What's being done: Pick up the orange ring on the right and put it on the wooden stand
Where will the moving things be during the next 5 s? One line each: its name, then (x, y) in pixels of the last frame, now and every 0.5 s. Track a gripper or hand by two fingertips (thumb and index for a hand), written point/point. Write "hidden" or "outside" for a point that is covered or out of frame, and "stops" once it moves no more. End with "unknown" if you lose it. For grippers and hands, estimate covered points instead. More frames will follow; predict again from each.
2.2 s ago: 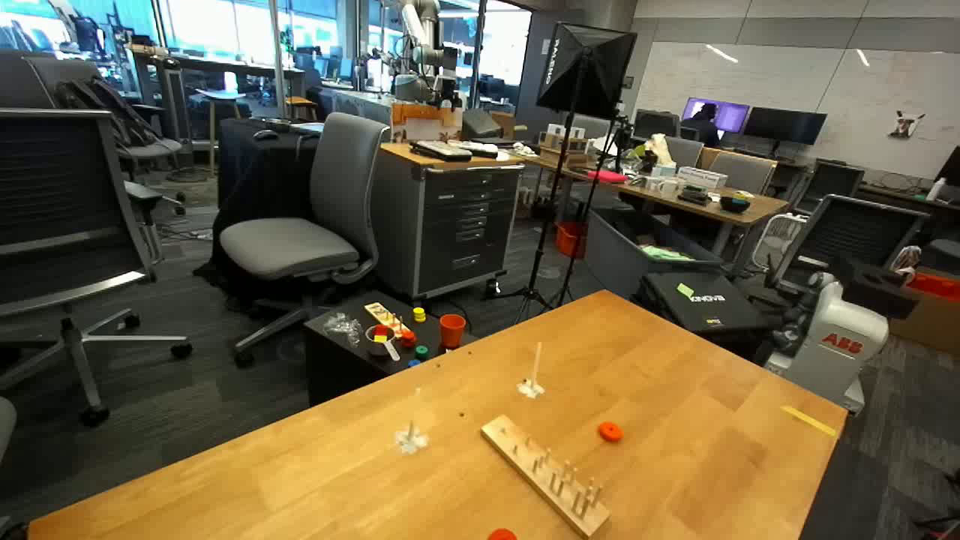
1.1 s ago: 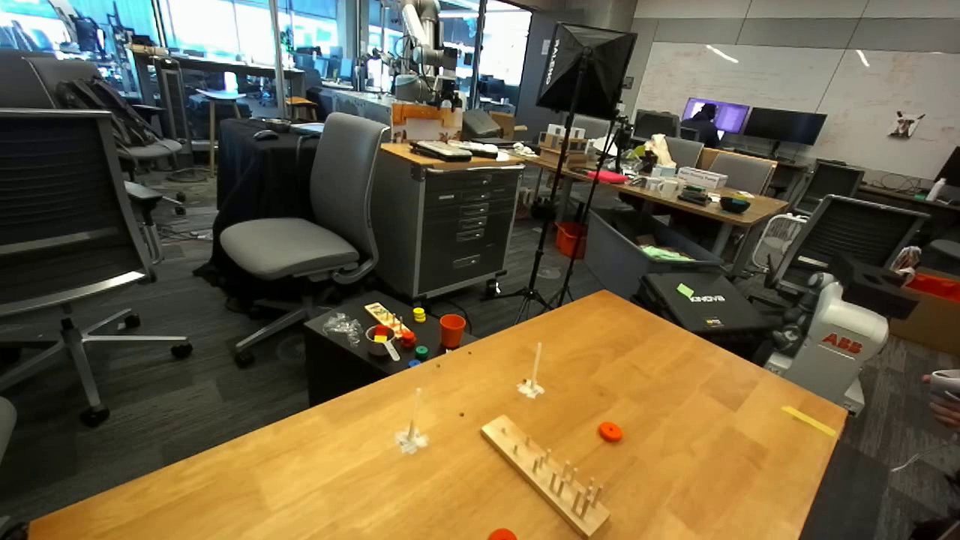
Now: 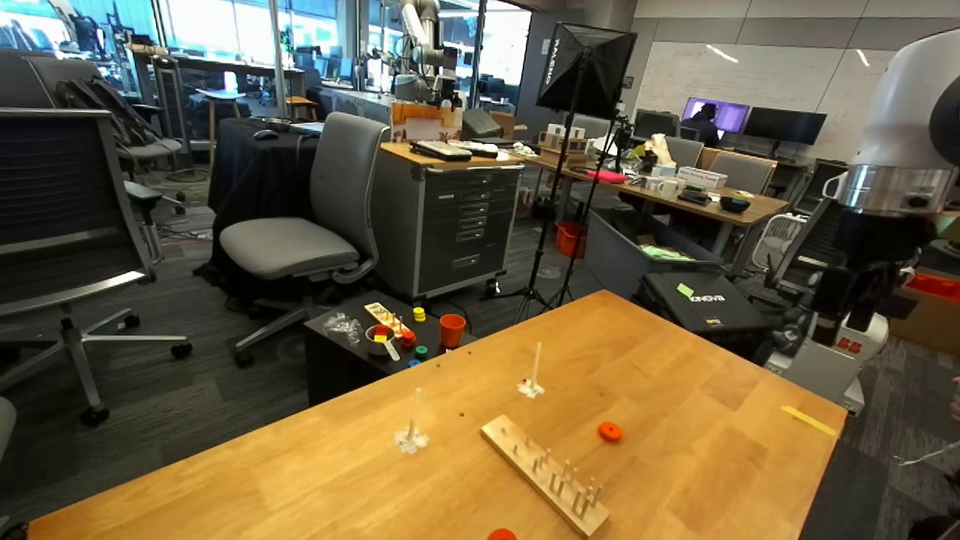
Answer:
orange ring: (610, 432) (610, 432) (610, 432) (610, 432) (610, 432) (610, 432) (609, 433) (608, 434) (599, 434) (572, 422) (560, 428)
white VR controller: hidden (928, 424) (912, 434) (920, 446) (918, 451) (916, 450) (928, 436) (941, 422) (949, 404) (938, 402) (929, 409)
human hand: (958, 381)/(953, 402) (902, 405)/(899, 430) (889, 418)/(882, 441) (894, 427)/(890, 451) (893, 433)/(887, 455) (892, 434)/(883, 455) (904, 421)/(897, 443) (917, 407)/(911, 431) (923, 391)/(919, 415) (910, 384)/(904, 408) (895, 389)/(889, 414)
gripper: (855, 329)/(824, 343) (749, 386)/(712, 399) (681, 397)/(642, 408) (652, 414)/(612, 424) (645, 426)/(604, 435) (637, 427)/(597, 436) (629, 433)/(595, 442) (623, 432)/(605, 437) (608, 434)/(590, 440) (580, 421)/(562, 428) (570, 420)/(552, 427)

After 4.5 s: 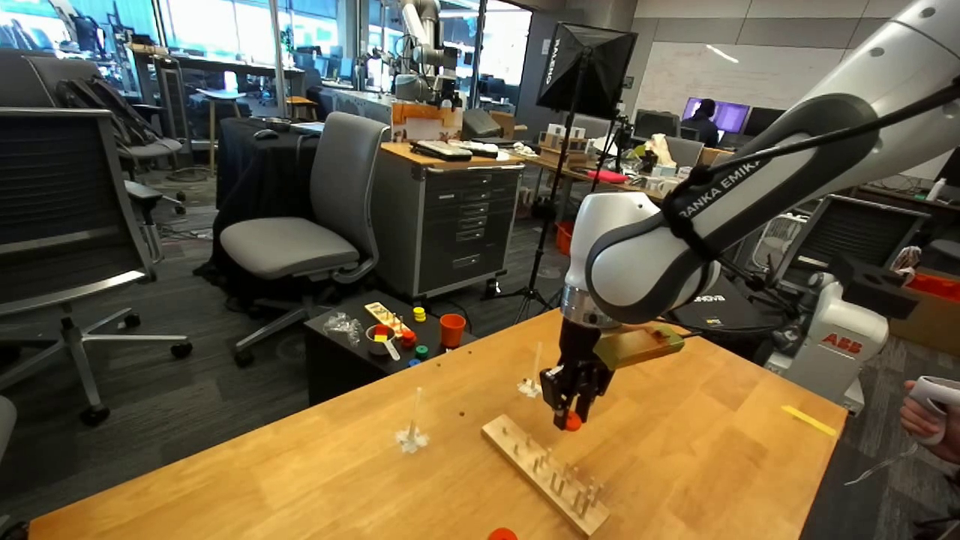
orange ring: (570, 422) (560, 428) (549, 433) (543, 426) (547, 417) (544, 432) (540, 442) (535, 439) (530, 436) stops
white VR controller: (938, 402) (928, 409) (917, 414) (904, 405) (909, 415) (910, 414) (910, 414) (906, 420) (903, 423) (899, 415) (897, 428)
human hand: (909, 384)/(903, 408) (895, 390)/(889, 414) (880, 393)/(874, 418) (869, 384)/(865, 408) (872, 394)/(867, 420) (872, 392)/(867, 417) (872, 391)/(866, 417) (869, 395)/(862, 422) (865, 398)/(858, 425) (862, 393)/(856, 418) (859, 405)/(853, 430)
gripper: (579, 420)/(561, 427) (570, 421)/(552, 428) (557, 432)/(539, 441) (551, 424)/(533, 432) (556, 414)/(539, 423) (558, 436)/(540, 446) (546, 436)/(529, 447) (539, 425)/(521, 435) stops

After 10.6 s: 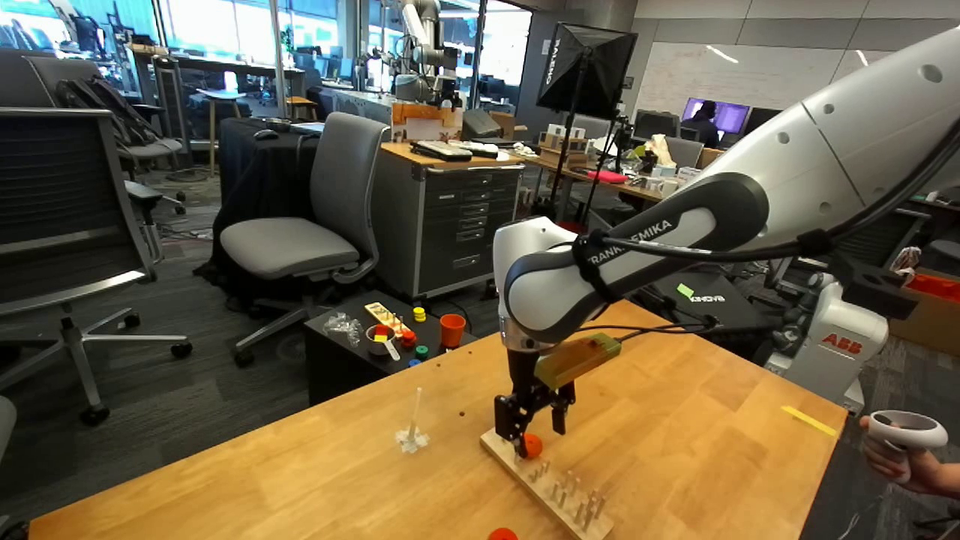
white VR controller: (903, 438) (902, 439) (906, 434) (915, 417) (919, 409) (917, 418) (921, 405) (926, 377) (932, 329) (938, 299) (950, 285)
human hand: (866, 420)/(864, 444) (866, 421)/(864, 445) (867, 415)/(867, 441) (875, 400)/(875, 424) (879, 393)/(879, 418) (873, 401)/(878, 427) (879, 387)/(881, 413) (887, 358)/(885, 384) (897, 310)/(891, 335) (910, 285)/(903, 308) (929, 276)/(922, 295)
gripper: (559, 432)/(523, 455) (551, 442)/(533, 454) (553, 442)/(534, 454) (553, 442)/(534, 454) (549, 433)/(530, 445) (549, 433)/(531, 444) (559, 428)/(528, 448) (559, 418)/(521, 442) (541, 368)/(501, 388) (532, 317)/(490, 332) (543, 286)/(500, 298)

